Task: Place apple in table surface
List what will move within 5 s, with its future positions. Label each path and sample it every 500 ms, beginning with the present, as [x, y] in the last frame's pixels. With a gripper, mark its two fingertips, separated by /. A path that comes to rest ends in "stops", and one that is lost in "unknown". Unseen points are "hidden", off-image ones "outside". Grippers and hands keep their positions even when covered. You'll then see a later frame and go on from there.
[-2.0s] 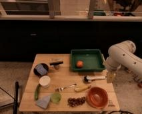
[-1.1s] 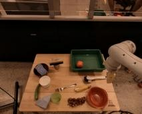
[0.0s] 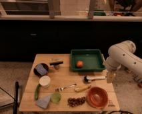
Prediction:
robot's right gripper: [109, 83]/[105, 67] [109, 83]/[105, 67] [109, 83]/[105, 67] [109, 83]/[105, 67] [109, 83]/[105, 67] [107, 82]/[102, 66] [101, 79]/[96, 64] [97, 77]/[92, 62] [95, 75]/[88, 61] [92, 74]/[86, 61] [90, 73]/[83, 60]

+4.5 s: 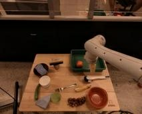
robot's right gripper: [92, 74]/[86, 61] [90, 73]/[83, 60] [88, 72]/[81, 60] [87, 71]/[80, 59] [86, 69]/[79, 58] [85, 69]/[77, 58] [84, 69]/[77, 58] [84, 68]/[77, 57] [84, 67]/[76, 57] [85, 67]/[76, 58] [85, 68]/[76, 59]

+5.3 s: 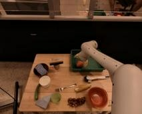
red apple: [80, 64] [79, 64] [79, 63] [78, 64] [76, 65] [75, 66] [73, 67] [72, 68] [70, 69] [69, 70] [68, 71]
robot's right gripper: [84, 68]/[75, 59] [81, 66]/[77, 62] [80, 65]/[79, 64] [81, 63]/[80, 62] [81, 61]/[81, 61] [81, 60]/[81, 60] [77, 64]/[76, 64] [74, 67]/[73, 66] [71, 69]/[70, 68] [69, 71]/[68, 70] [67, 72]/[67, 72]

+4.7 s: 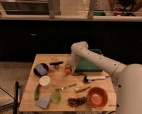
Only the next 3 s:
red apple: [68, 71] [68, 72] [67, 72] [66, 73] stops
robot's right gripper: [69, 71]/[68, 71] [67, 73]/[66, 72] [66, 74]/[65, 74] [66, 75]/[65, 74] [67, 76]/[63, 74] [71, 77]/[59, 72] [72, 77]/[59, 72]

